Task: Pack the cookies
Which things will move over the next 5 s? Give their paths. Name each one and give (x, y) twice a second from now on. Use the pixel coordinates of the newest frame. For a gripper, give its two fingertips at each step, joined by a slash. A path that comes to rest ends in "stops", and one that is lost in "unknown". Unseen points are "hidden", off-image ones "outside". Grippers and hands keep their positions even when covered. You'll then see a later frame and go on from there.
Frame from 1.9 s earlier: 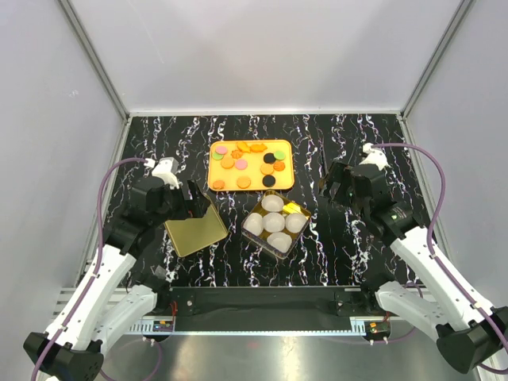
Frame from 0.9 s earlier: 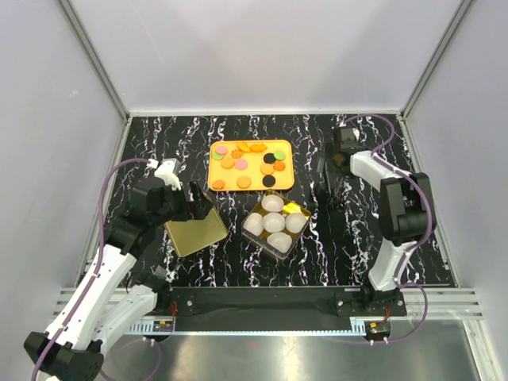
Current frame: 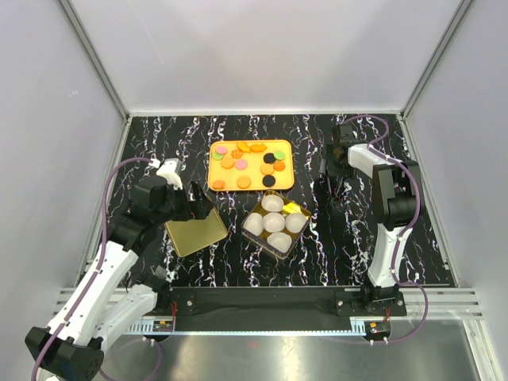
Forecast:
metal tongs: (328, 173) (336, 155) (312, 159) (287, 155) (279, 160) (286, 165) (290, 163) stops
robot's right gripper: (325, 174)/(344, 178) (331, 162)/(345, 165) (313, 160)/(326, 161) (278, 156)/(290, 155) (275, 160)/(287, 157) (284, 171)/(296, 169) (288, 167)/(299, 166) (291, 167)/(301, 167) (292, 164)/(299, 164) (292, 171)/(300, 171) (292, 165)/(303, 165)

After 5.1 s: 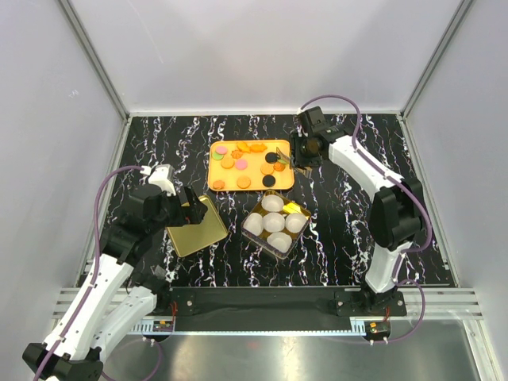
metal tongs: (293, 163) (293, 164) (293, 165) (294, 167) (294, 160) (300, 168) (296, 202) (293, 213) (292, 213) (290, 209) (271, 184)
green round cookie: (283, 157) (283, 157) (283, 157) (283, 157) (284, 152) (287, 155) (278, 188) (275, 200) (274, 201) (273, 206) (272, 206)
robot's right gripper: (292, 167)/(303, 167) (292, 170)/(304, 169) (292, 171)/(303, 171) (293, 172)/(302, 172) (295, 165)/(303, 165) (299, 172)/(307, 172) (296, 210)/(304, 209) (293, 218)/(301, 216) (291, 217)/(301, 216) (290, 217)/(302, 216) (267, 185)/(278, 183)

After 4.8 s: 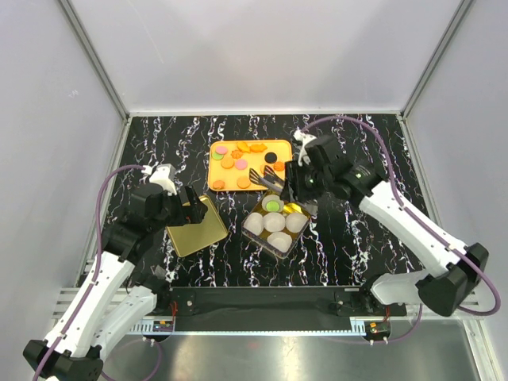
metal tongs: (283, 190) (249, 172) (242, 171) (237, 172) (240, 175) (240, 172) (245, 167) (277, 182) (304, 212) (310, 228) (310, 228)
orange round cookie: (227, 162) (227, 162) (227, 162) (227, 162) (227, 162) (228, 163) (230, 156) (257, 166) (283, 198) (292, 218) (294, 223)
robot's right gripper: (281, 197)/(293, 195) (248, 177)/(261, 174) (239, 172)/(251, 169) (236, 178)/(249, 173) (240, 181)/(250, 177) (241, 179)/(250, 175) (241, 167)/(251, 163) (273, 178)/(283, 174) (307, 220)/(318, 217) (311, 232)/(322, 229) (309, 233)/(323, 229)

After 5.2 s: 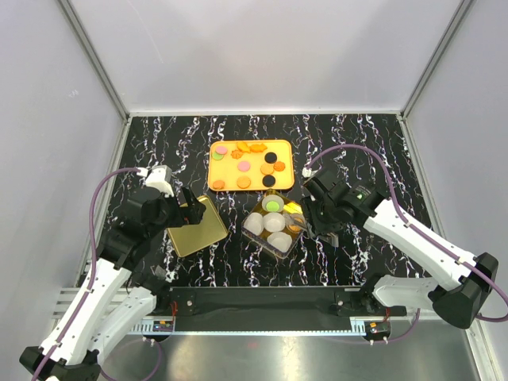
metal tongs: (310, 228) (280, 205) (257, 189) (256, 189) (255, 188) (258, 184) (270, 181) (285, 185) (294, 214) (292, 226) (293, 219)
orange round cookie: (244, 182) (244, 182) (244, 182) (244, 182) (244, 182) (246, 177) (256, 173) (268, 172) (274, 202) (273, 217) (274, 225)
robot's right gripper: (309, 233)/(323, 229) (278, 200)/(290, 196) (256, 193)/(268, 188) (255, 194)/(266, 189) (255, 193)/(266, 188) (257, 191)/(267, 187) (264, 177)/(273, 174) (286, 189)/(296, 186) (294, 227)/(303, 224) (292, 230)/(303, 227) (292, 232)/(305, 228)

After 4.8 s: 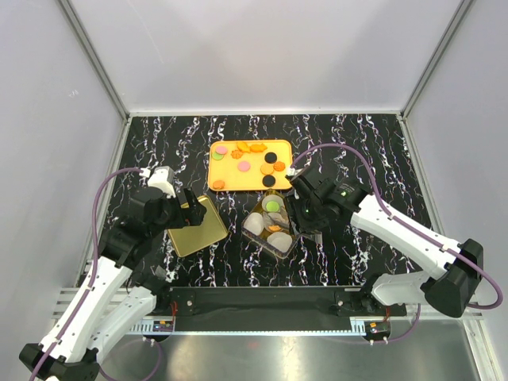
metal tongs: (292, 227) (295, 204) (292, 181) (291, 172) stops
robot's right gripper: (291, 232)/(305, 228) (298, 197)/(310, 194) (294, 179)/(305, 178) (290, 176)/(301, 175) (289, 177)/(300, 176) (289, 177)/(298, 176) (292, 172)/(300, 171) stops

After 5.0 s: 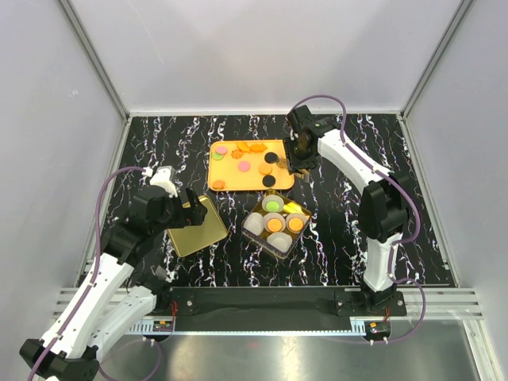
metal tongs: (292, 170) (292, 168) (291, 170) (291, 170) (292, 167) (292, 164) (293, 168) (287, 200) (279, 221) (277, 226) (278, 227)
orange swirl cookie: (281, 164) (281, 164) (281, 164) (281, 164) (281, 160) (282, 157) (280, 160) (267, 189) (256, 211) (254, 218) (253, 222)
robot's right gripper: (291, 173)/(302, 171) (290, 171)/(302, 169) (290, 173)/(302, 171) (291, 173)/(301, 171) (291, 171)/(299, 169) (291, 166)/(299, 165) (295, 170)/(303, 169) (285, 203)/(294, 200) (278, 227)/(286, 224) (276, 232)/(286, 228) (277, 232)/(288, 228)

